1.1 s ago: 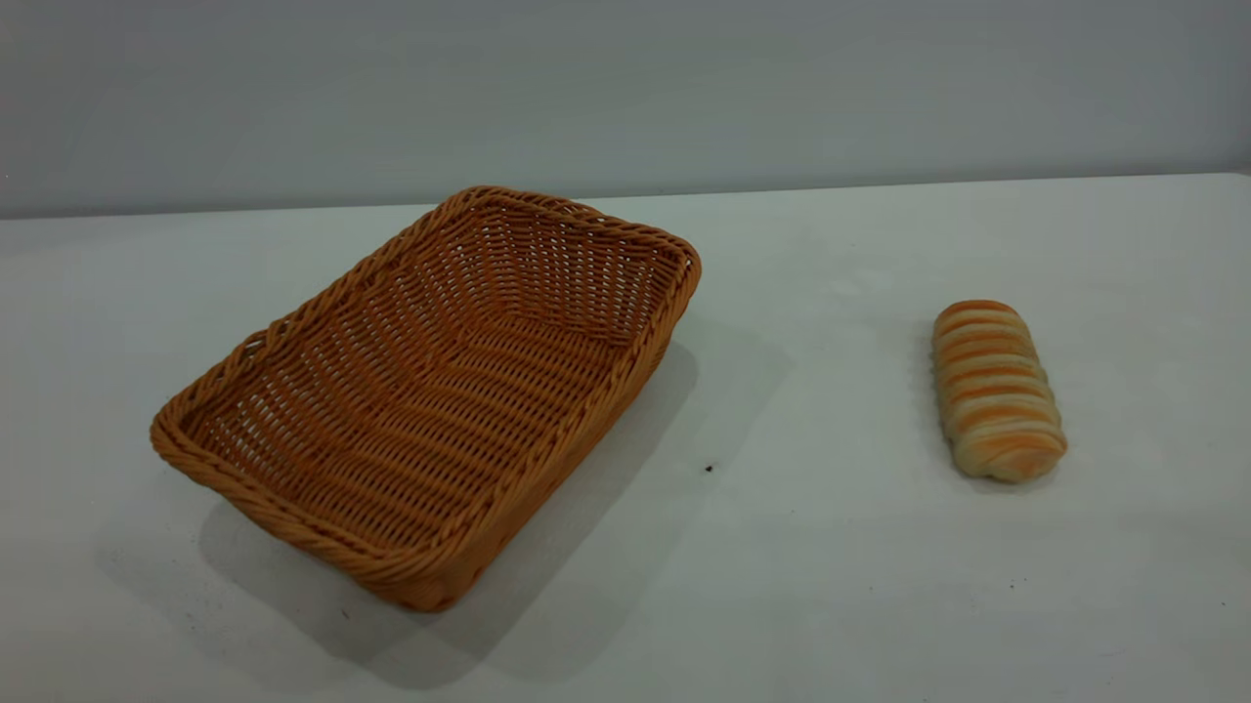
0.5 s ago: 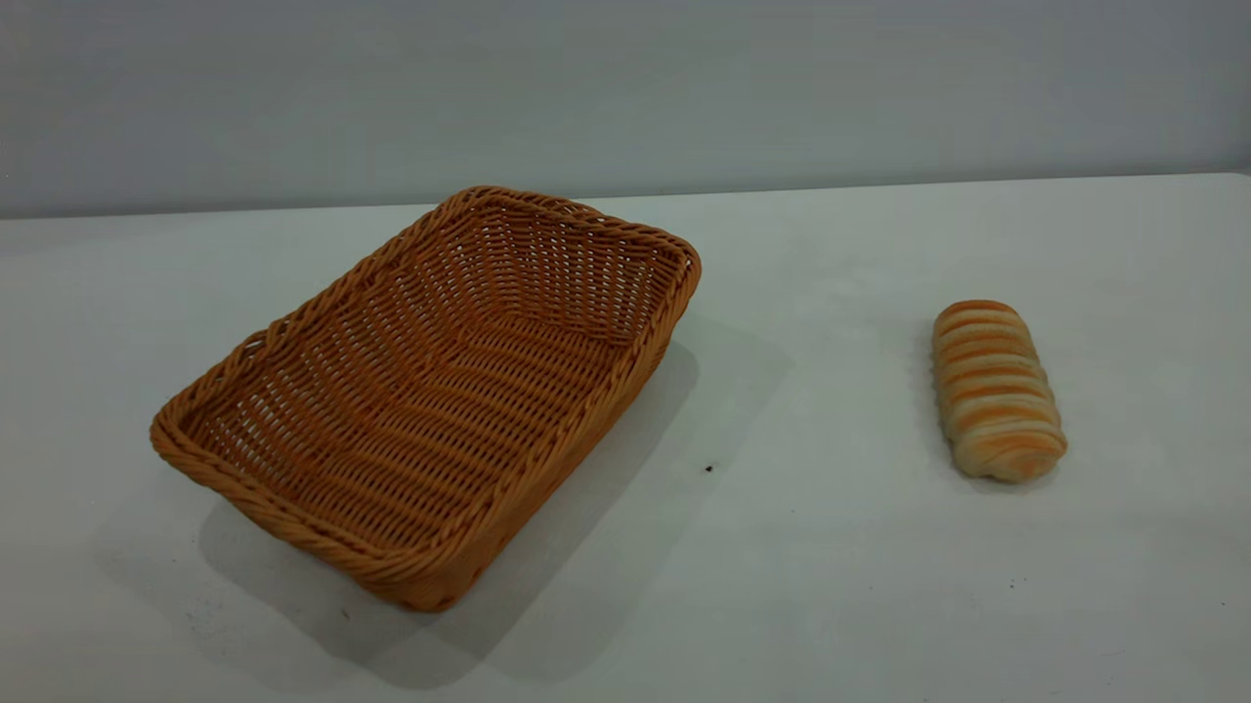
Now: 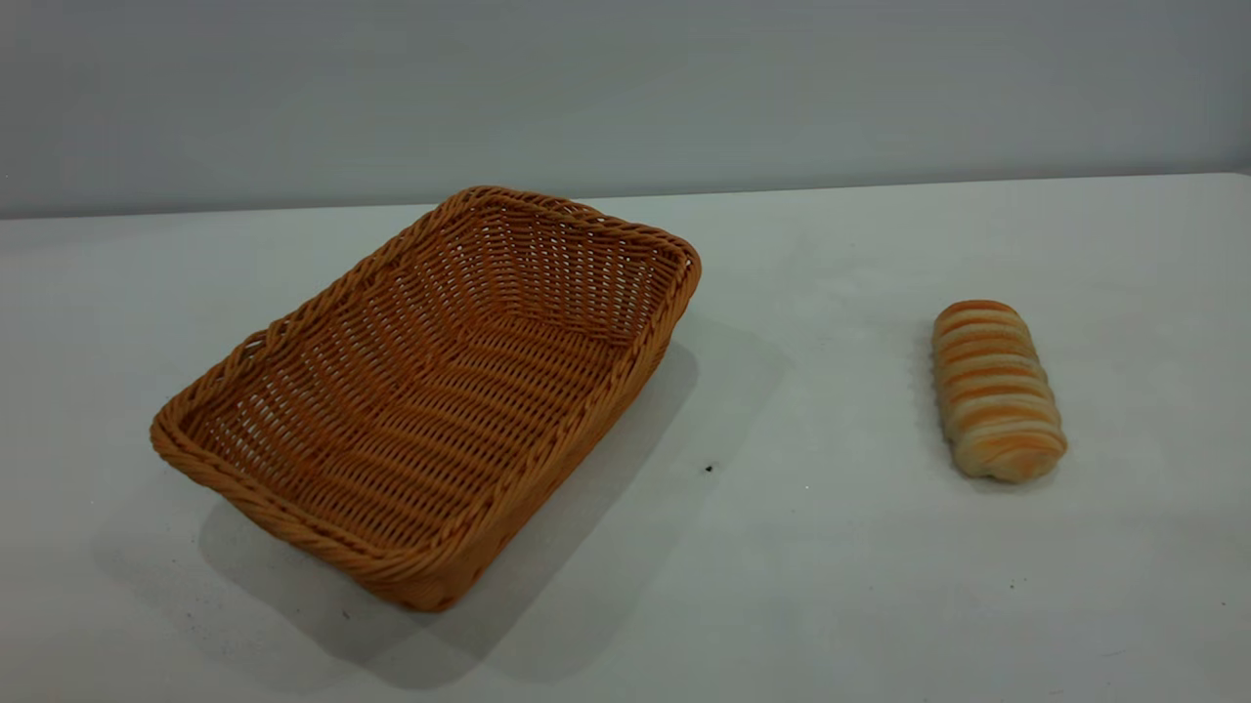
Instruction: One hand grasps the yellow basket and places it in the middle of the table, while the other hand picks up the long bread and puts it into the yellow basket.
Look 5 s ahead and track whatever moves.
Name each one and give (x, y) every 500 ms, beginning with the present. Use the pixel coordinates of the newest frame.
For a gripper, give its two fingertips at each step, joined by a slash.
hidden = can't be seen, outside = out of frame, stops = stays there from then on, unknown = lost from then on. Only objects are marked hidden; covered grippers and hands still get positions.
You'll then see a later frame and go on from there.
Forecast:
yellow-brown wicker basket: (430, 394) (430, 394) (430, 394) (430, 394) (430, 394) (433, 394) (502, 391) (571, 388) (601, 390) stops
long striped bread: (997, 391) (997, 391) (997, 391) (997, 391) (997, 391) (997, 391) (997, 391) (997, 391) (997, 391) (1001, 386) (870, 376)
robot's left gripper: outside outside outside (16, 413)/(129, 343) (217, 515)/(308, 443) (281, 572)/(349, 510) (322, 523)/(336, 512) (362, 385)/(376, 382) (398, 425)/(412, 422) (306, 367)/(397, 360) (89, 24)/(189, 20)
robot's right gripper: outside outside outside outside/(1239, 5) (971, 177)/(1044, 169) (970, 173)/(1044, 166) (995, 186)/(1075, 183) (970, 241)/(1049, 237) (993, 297)/(1061, 299) (990, 382)/(1026, 381) (1005, 244)/(1012, 243)

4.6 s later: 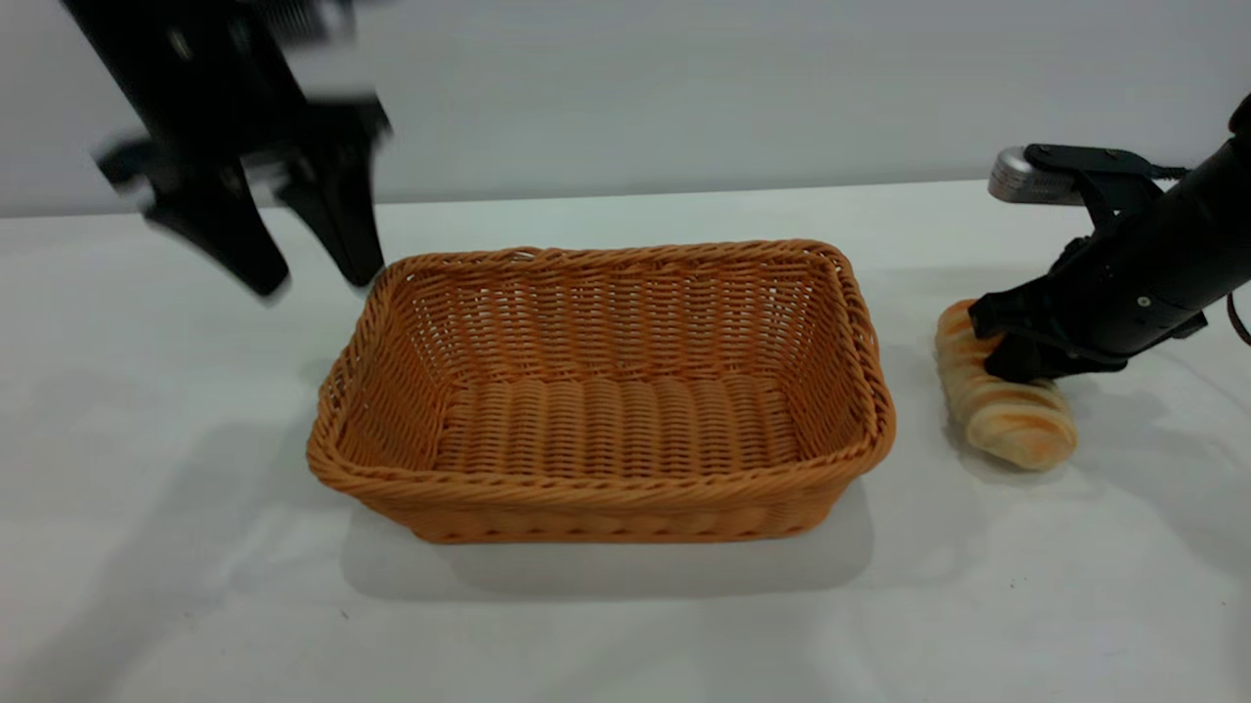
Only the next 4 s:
long striped bread: (1003, 385) (819, 372) (635, 359) (623, 392) stops
robot's left gripper: (282, 293)/(375, 285) outside outside outside outside outside outside outside outside
robot's right gripper: (1004, 383)/(1012, 382) (962, 196)/(968, 195) (630, 336)/(653, 322) (677, 220)/(743, 205) outside outside outside outside outside

